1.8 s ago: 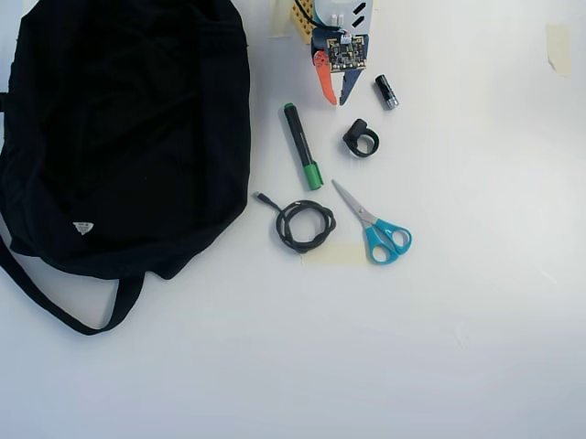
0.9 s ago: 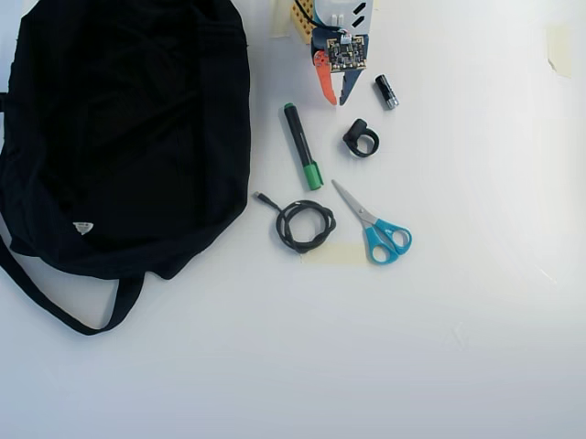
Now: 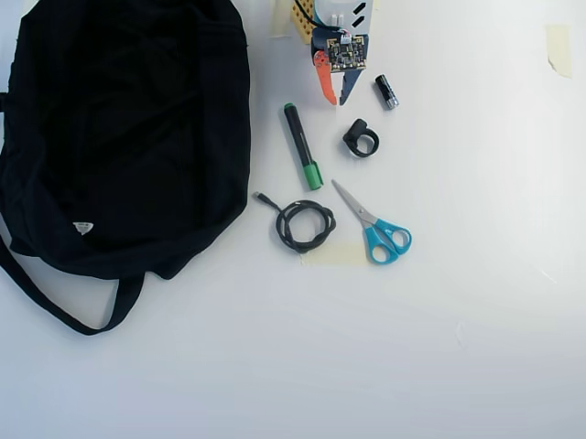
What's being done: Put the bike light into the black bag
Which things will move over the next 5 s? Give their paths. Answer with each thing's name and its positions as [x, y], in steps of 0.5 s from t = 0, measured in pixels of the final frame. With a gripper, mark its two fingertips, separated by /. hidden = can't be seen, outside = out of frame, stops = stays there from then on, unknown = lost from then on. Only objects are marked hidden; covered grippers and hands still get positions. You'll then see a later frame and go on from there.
gripper: [342, 100]/[342, 100] [342, 100]/[342, 100] [344, 110]/[344, 110] [358, 136]/[358, 136] [365, 196]/[365, 196] [342, 255]/[342, 255] [361, 233]/[360, 233] [380, 151]/[380, 151] [386, 130]/[385, 130] [381, 133]/[381, 133] [378, 144]/[373, 158]

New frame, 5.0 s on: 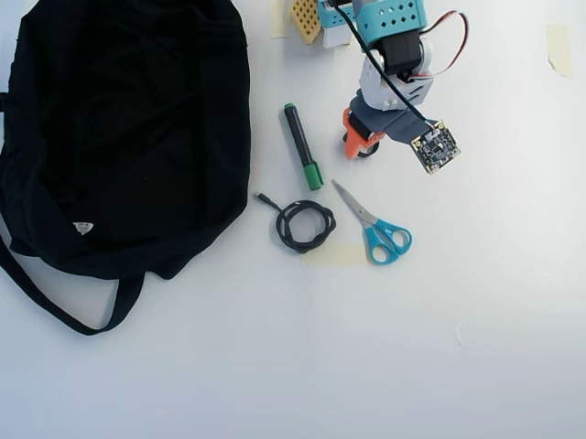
black bike light with strap: [361, 138] [361, 138] [361, 138] [361, 138] hidden hidden [380, 126] [335, 124] [243, 95] [149, 56] [147, 104]
gripper: [378, 144]/[373, 158] [375, 147]/[369, 163] [369, 142]/[363, 158] [368, 148]/[362, 163] [369, 150]/[369, 150] [381, 150]/[380, 151] [383, 141]/[383, 142] [341, 148]/[340, 148] [226, 122]/[225, 122] [123, 72]/[122, 71] [145, 119]/[129, 112]

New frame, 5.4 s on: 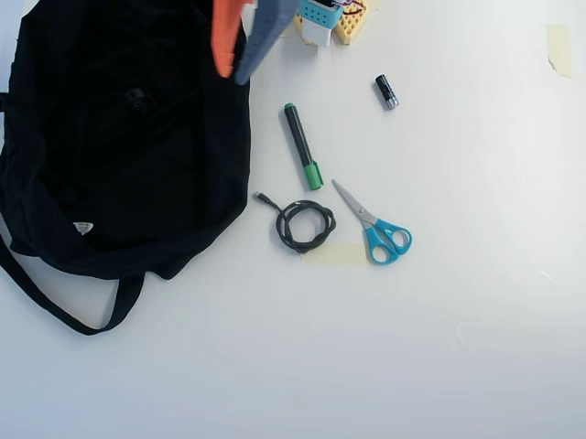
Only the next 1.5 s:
gripper: [251, 92]/[243, 90] [362, 77]/[362, 77] [348, 105]/[348, 105] [346, 100]/[346, 100]

